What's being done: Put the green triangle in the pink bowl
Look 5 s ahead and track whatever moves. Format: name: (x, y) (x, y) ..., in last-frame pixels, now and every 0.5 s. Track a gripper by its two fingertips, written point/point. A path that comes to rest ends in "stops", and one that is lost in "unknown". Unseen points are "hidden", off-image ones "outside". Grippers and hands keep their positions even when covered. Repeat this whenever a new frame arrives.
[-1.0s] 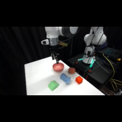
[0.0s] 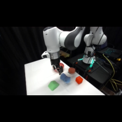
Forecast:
green triangular block: (54, 85) (54, 85) (54, 85) (54, 85) (53, 85) (51, 83) (52, 78) (53, 73) (54, 67) (57, 64) (57, 62)
gripper: (55, 69)/(60, 74) (53, 76)/(59, 82) (50, 79)/(56, 84) (51, 80)/(56, 85) (52, 83)/(57, 87) (52, 84)/(55, 86) (49, 79)/(51, 81) (51, 72)/(53, 74) (55, 68)/(56, 69) (58, 65)/(58, 66) (58, 63)/(58, 65)

